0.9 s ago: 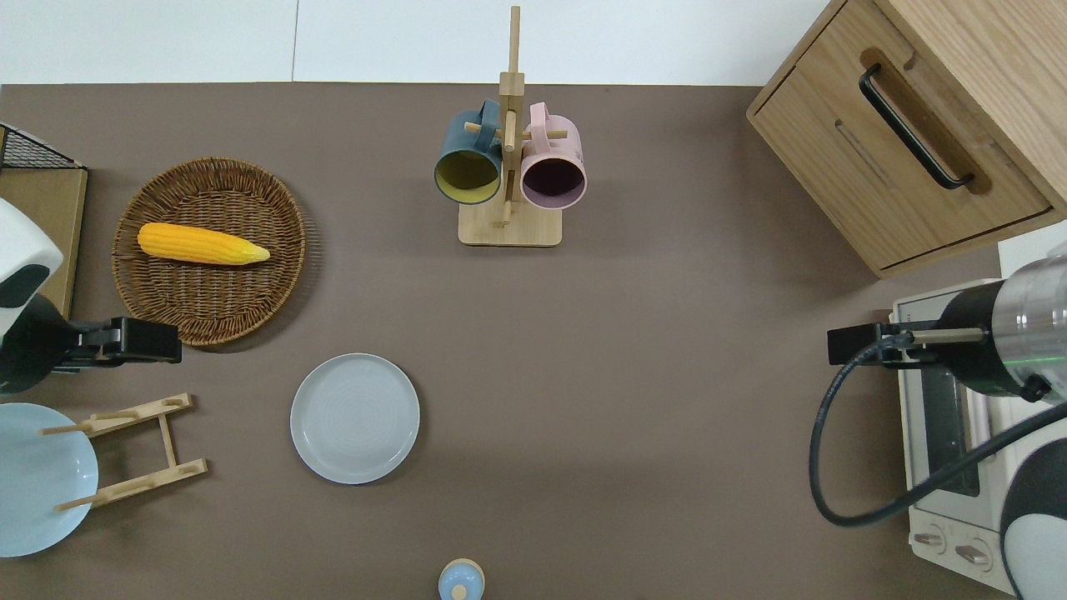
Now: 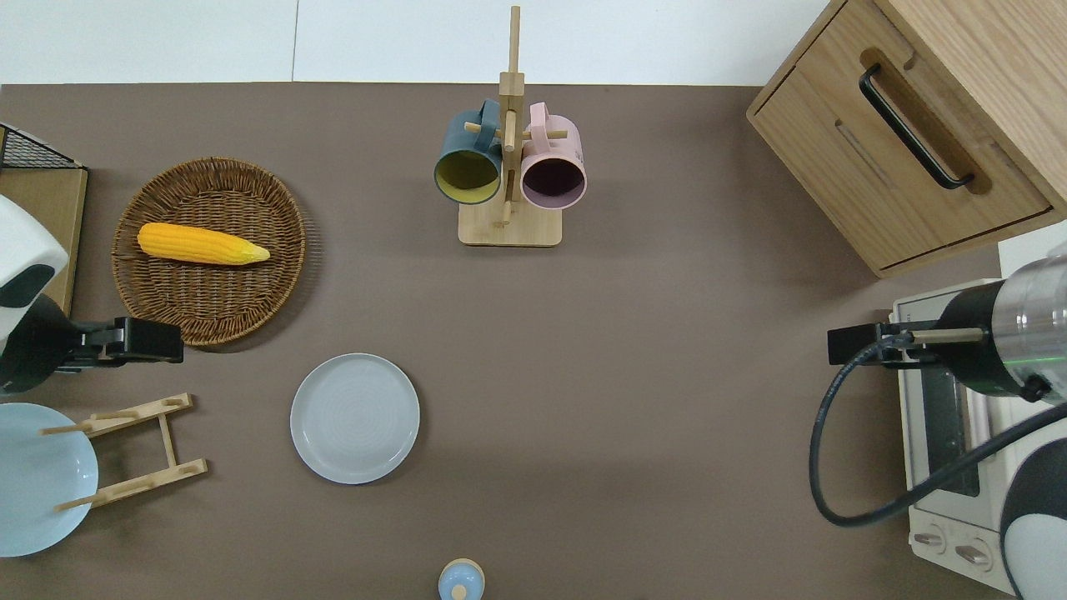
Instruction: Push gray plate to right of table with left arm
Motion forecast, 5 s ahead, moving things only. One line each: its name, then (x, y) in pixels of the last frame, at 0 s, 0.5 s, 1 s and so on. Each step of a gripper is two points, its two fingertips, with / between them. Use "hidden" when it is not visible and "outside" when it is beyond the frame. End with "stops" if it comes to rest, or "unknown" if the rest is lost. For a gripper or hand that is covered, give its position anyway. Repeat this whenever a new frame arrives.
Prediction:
gray plate: (355, 418) (355, 418) (355, 418) (355, 418) (355, 418) (355, 418) (355, 418) (354, 420) (355, 421) (370, 418) (426, 420)
robot's left gripper: (175, 352)/(79, 363) (173, 353)/(77, 364) (193, 363)/(110, 376) (232, 383)/(159, 393) (263, 412)/(199, 424) (296, 433)/(242, 448) (308, 438)/(265, 450) (301, 440)/(286, 444) (300, 439)/(299, 439) (340, 438)/(339, 438) (397, 445)/(396, 446)

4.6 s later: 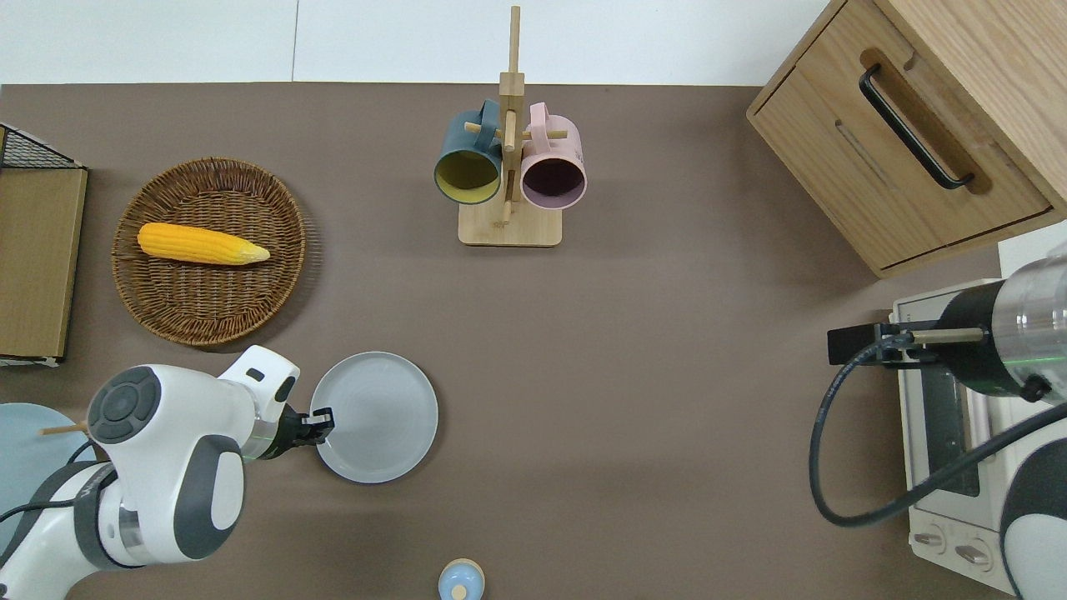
gray plate: (373, 417) (439, 421) (504, 426) (566, 428) (612, 419) (628, 418) stops
robot's left gripper: (357, 439)/(355, 440) (409, 446)/(407, 446) (467, 454)/(466, 455) (510, 448)/(509, 448) (557, 440)/(555, 440) (592, 436)/(566, 445) (599, 440)/(543, 461) (528, 440)/(466, 466) (395, 398)/(323, 419) (298, 370)/(213, 384) (206, 353)/(116, 365)

